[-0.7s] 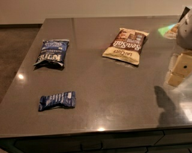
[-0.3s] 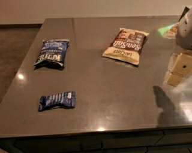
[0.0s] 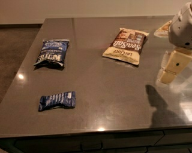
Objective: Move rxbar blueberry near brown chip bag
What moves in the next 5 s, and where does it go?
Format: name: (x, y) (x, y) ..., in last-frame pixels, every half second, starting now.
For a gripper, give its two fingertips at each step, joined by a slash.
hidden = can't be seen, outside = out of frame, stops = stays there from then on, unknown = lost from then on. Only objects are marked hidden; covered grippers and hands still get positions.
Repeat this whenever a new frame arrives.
blue snack bar: (57, 101) (57, 101) (57, 101) (57, 101) (57, 101) (57, 101) (57, 101) (61, 94) (77, 80) (97, 64) (109, 58)
robot gripper: (161, 84)/(155, 34) (128, 87)/(122, 38) (104, 94)/(97, 47) (86, 106)/(78, 60) (72, 123)/(63, 77) (64, 122)/(60, 78) (59, 115)/(59, 85) (63, 99)/(63, 86) (77, 82)/(77, 76) (96, 67)/(96, 63) (109, 61)/(108, 57)

